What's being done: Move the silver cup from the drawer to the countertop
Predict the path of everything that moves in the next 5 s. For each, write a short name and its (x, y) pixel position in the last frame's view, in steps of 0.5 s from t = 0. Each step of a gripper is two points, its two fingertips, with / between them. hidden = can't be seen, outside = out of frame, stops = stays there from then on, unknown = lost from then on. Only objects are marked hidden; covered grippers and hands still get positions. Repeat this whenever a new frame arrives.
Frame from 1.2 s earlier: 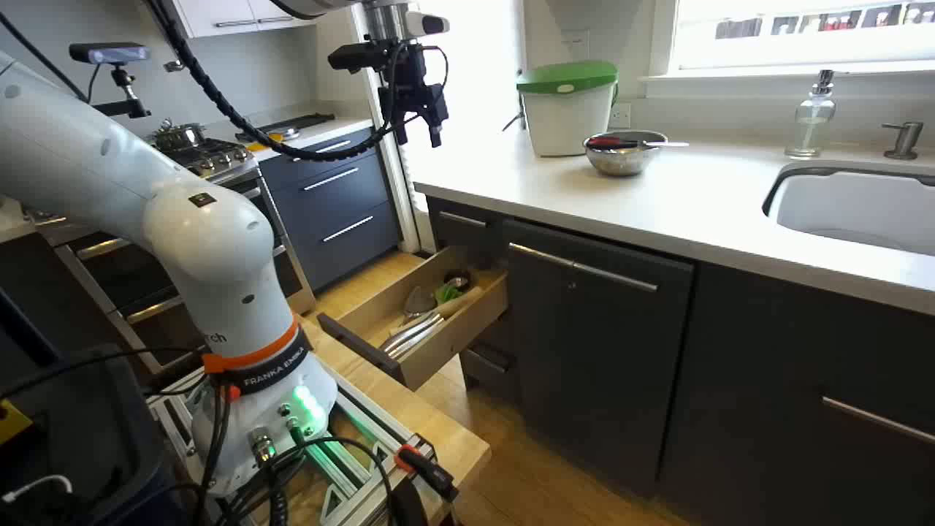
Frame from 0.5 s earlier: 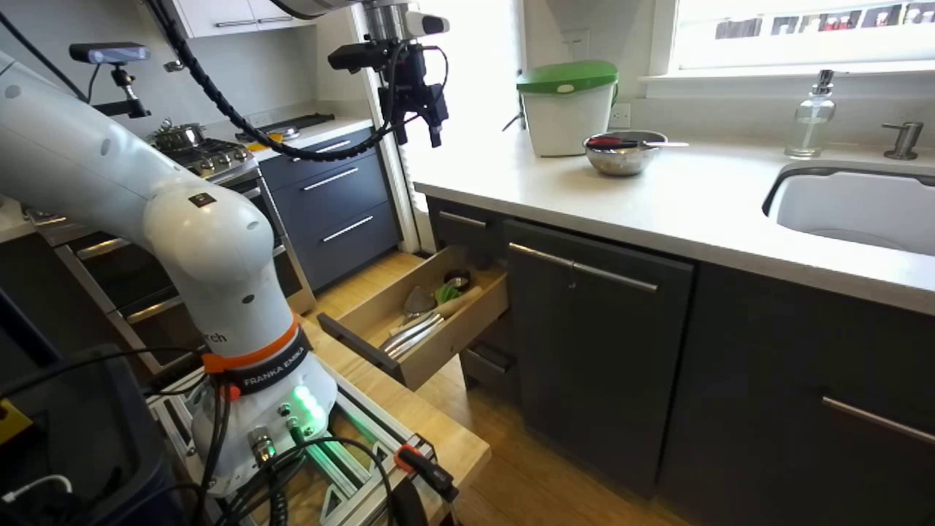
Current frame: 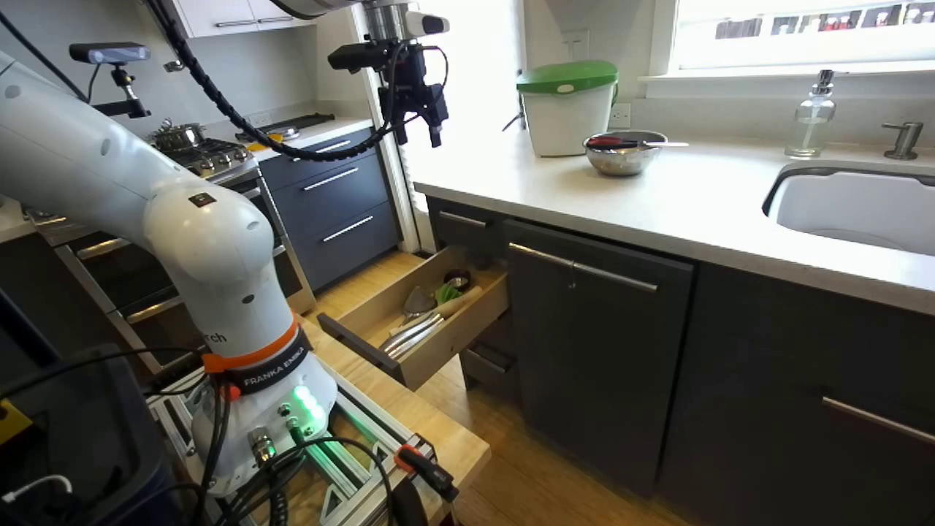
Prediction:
gripper: (437, 147)/(406, 145) (437, 147)/(406, 145) (437, 147)/(406, 145) (437, 147)/(406, 145) (420, 206)/(385, 203) (407, 266)/(370, 261) (420, 253)/(384, 247) (408, 256)/(374, 247) (419, 266)/(385, 259) (440, 298)/(406, 294) (442, 314)/(409, 310)

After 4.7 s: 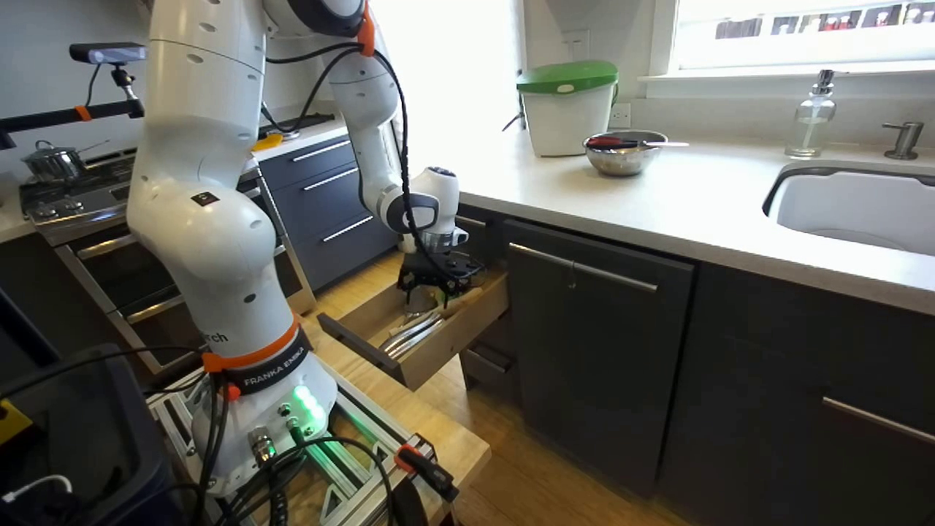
silver cup: (412, 336) (412, 336) (408, 328) (403, 319) (401, 294) (401, 226) (415, 186) (441, 142) (464, 130) (484, 139) (491, 146)
gripper: (443, 305)/(409, 302) (437, 324)/(403, 318) (407, 310)/(389, 302) (400, 304)/(397, 302) (395, 278)/(392, 277) (390, 211)/(387, 211) (392, 175)/(389, 175) (425, 123)/(422, 124) (458, 115)/(455, 115) (476, 126)/(473, 126) (480, 128)/(472, 128)

